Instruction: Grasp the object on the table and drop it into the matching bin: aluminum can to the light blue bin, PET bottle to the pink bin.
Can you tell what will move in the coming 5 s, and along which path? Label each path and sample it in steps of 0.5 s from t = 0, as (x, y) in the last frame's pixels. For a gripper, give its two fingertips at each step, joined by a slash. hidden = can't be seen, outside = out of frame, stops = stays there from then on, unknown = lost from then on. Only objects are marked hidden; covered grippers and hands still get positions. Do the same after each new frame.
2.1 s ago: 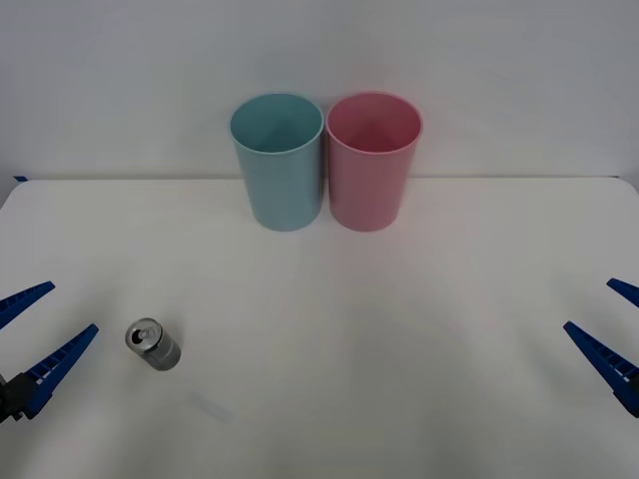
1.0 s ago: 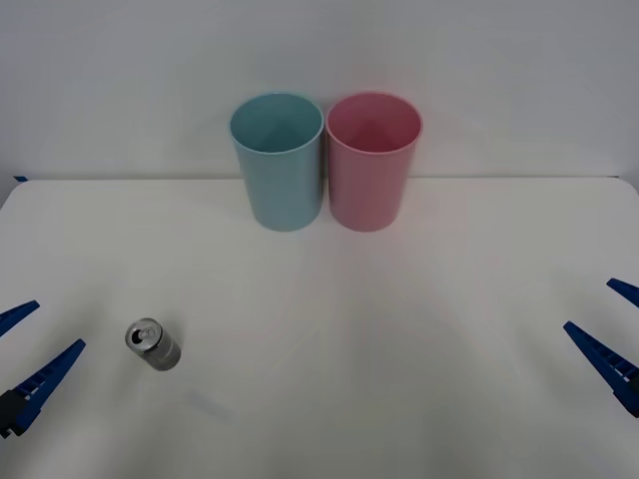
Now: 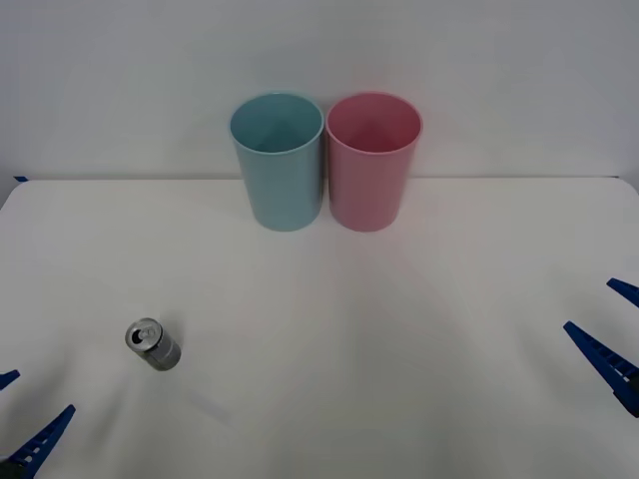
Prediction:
aluminum can: (153, 344) (153, 344) (153, 344) (153, 344) (153, 344) (153, 344) (151, 343) (145, 345) (128, 303) (111, 258) (101, 210)
robot's left gripper: (68, 408)/(17, 376) (101, 404)/(47, 375) (138, 390)/(85, 364) (163, 373)/(113, 349) (176, 354)/(127, 331) (187, 342)/(139, 321) (172, 335)/(154, 327) (161, 332)/(158, 331) (142, 307)/(138, 306) (108, 256)/(104, 255) (120, 192)/(116, 191)

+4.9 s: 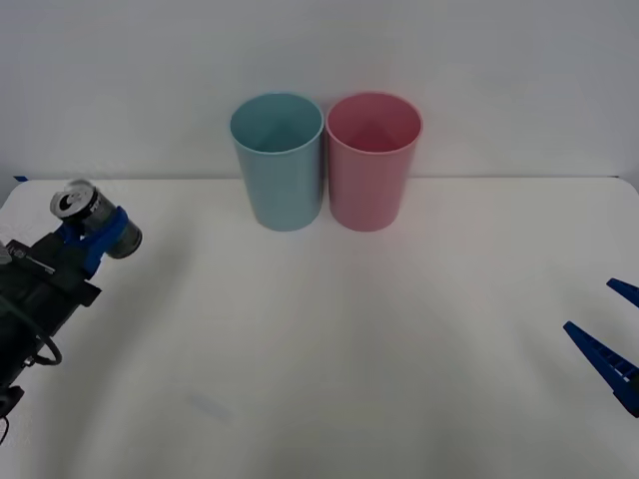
aluminum can: (96, 220) (131, 147) (180, 103) (222, 74) (245, 60) (251, 61) hidden hidden hidden hidden hidden
robot's left gripper: (115, 204)/(111, 203) (151, 133)/(147, 131) (198, 88)/(194, 86) (242, 62)/(239, 61) (261, 51)/(258, 50) (277, 57)/(250, 47) (281, 69)/(235, 53) (243, 98)/(196, 80) (182, 144)/(133, 119) (118, 199)/(65, 165) (55, 263)/(0, 220)

